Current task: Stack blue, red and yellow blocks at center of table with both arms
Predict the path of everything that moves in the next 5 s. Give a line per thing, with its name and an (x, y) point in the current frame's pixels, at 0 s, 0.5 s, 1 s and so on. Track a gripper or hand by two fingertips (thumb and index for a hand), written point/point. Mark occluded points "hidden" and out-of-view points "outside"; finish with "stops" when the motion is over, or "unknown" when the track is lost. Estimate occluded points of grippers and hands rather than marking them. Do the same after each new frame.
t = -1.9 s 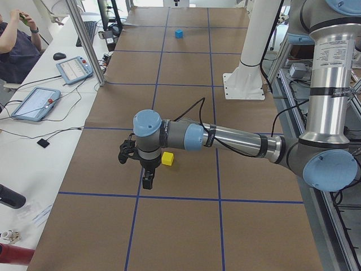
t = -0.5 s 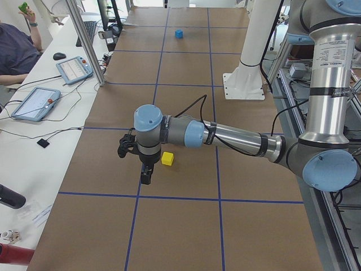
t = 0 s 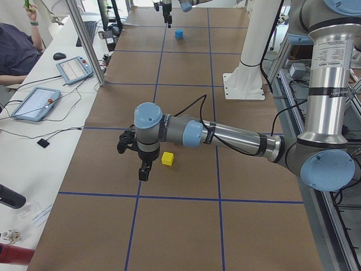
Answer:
blue block: (179, 34) (179, 34) (179, 34) (179, 34) (178, 33) (177, 32) (173, 44) (169, 57) (168, 68) (171, 76) (173, 80)
green-handled reacher tool: (27, 6) (26, 8) (25, 9) (25, 11) (25, 13) (26, 15) (26, 13) (26, 12) (28, 11) (33, 12) (35, 11)
hand on the right: (24, 7)/(29, 5) (22, 9)/(28, 5) (20, 10)/(26, 6) (19, 12)/(25, 7) (20, 13)/(25, 9) (21, 15)/(26, 11) (21, 14)/(26, 10) (22, 13)/(26, 9) (24, 12)/(29, 8) (29, 12)/(33, 8) (31, 11)/(35, 7)
robot's left gripper: (145, 179)/(153, 161) (144, 176)/(152, 158) (145, 176)/(152, 158) (145, 175)/(153, 157) (146, 174)/(153, 156) stops
robot's right gripper: (170, 29)/(167, 24) (177, 30)/(172, 26) (180, 32)/(175, 28) (183, 36)/(178, 32) (183, 36)/(179, 32) (180, 34)/(178, 32) (169, 29)/(167, 27) (167, 50)/(167, 47) (171, 75)/(172, 71) (174, 80)/(174, 76) (175, 83)/(175, 78)

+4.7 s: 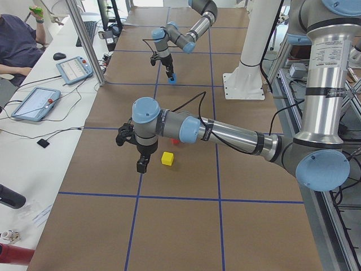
red block: (175, 137) (175, 137) (175, 137) (175, 137) (175, 137) (175, 137) (175, 137) (175, 137) (176, 128) (177, 120) (175, 107)
green-handled reacher tool: (35, 12) (35, 10) (35, 8) (33, 6) (31, 5) stops
hand on the right: (31, 12)/(35, 8) (31, 11)/(35, 7) (31, 9)/(35, 5) (30, 7)/(34, 4) (28, 6)/(32, 3) stops
robot's left gripper: (144, 171)/(152, 153) (144, 172)/(151, 154) (141, 167)/(148, 150) (147, 142)/(150, 127) (164, 128)/(161, 115) (172, 133)/(168, 121) (175, 139)/(172, 127) (178, 142)/(175, 131) (178, 142)/(175, 132) (178, 130)/(177, 124) (176, 98)/(176, 93)
robot's right gripper: (174, 81)/(174, 77) (176, 84)/(176, 79) (173, 82)/(174, 76) (157, 58)/(159, 52) (153, 38)/(152, 32) (153, 35)/(153, 29) (154, 34)/(153, 28) (155, 34)/(154, 28) (155, 34)/(155, 28) (155, 33)/(155, 27) (158, 23)/(158, 18)

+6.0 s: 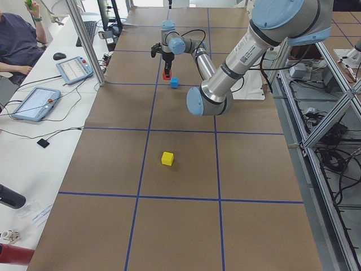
robot's left gripper: (168, 78)/(169, 74) (171, 79)/(173, 74) (172, 79)/(174, 75) (173, 80)/(175, 76) (174, 80)/(175, 75) (173, 79)/(175, 74) (173, 80)/(175, 72) (171, 75)/(173, 66) (169, 103)/(174, 93) (168, 147)/(175, 135) (165, 166)/(172, 153)

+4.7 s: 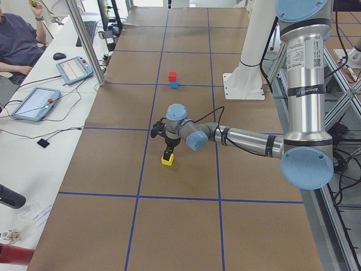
yellow block: (168, 159) (168, 159) (168, 159) (167, 160) (167, 161) (166, 143) (165, 117) (164, 96) (167, 84) (169, 72) (171, 68)
robot's left gripper: (167, 160)/(174, 147) (164, 166)/(171, 153) (163, 165)/(169, 152) (162, 169)/(168, 155) (162, 168)/(168, 155) (164, 163)/(168, 156) (165, 139)/(168, 131) (163, 92)/(164, 86) (165, 71)/(165, 66) (168, 72)/(168, 67) (168, 72)/(168, 67)

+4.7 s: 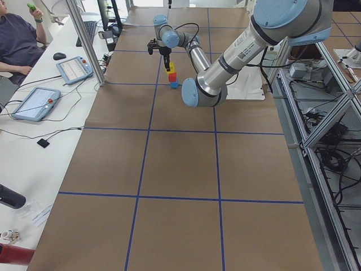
green-handled reacher tool: (32, 8) (35, 10) (37, 13) (38, 15) (39, 18) (39, 21) (40, 21) (40, 20) (41, 19) stops
hand on the right: (30, 11)/(33, 8) (32, 13)/(36, 10) (34, 16)/(38, 13) (34, 18)/(38, 15) (34, 20)/(38, 18) (33, 22)/(38, 20) (34, 22)/(38, 20) (35, 22)/(40, 20) (36, 21)/(40, 19) (36, 19)/(40, 17) (36, 18)/(40, 16)
robot's left gripper: (169, 72)/(169, 67) (168, 71)/(168, 66) (169, 72)/(170, 67) (169, 72)/(170, 67) (170, 74)/(171, 68) (170, 74)/(171, 65) (170, 73)/(172, 62) (161, 110)/(164, 98) (139, 164)/(149, 149) (145, 214)/(156, 195) (146, 209)/(154, 189)

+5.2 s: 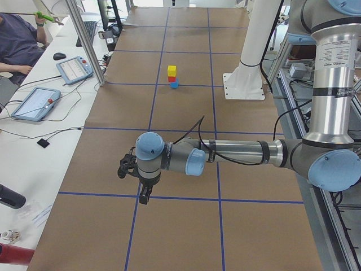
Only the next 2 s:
green-handled reacher tool: (42, 16) (34, 8) (30, 3) (28, 2) (27, 2)
hand on the right: (36, 17)/(40, 15) (30, 10)/(34, 8) (27, 6)/(31, 3) stops

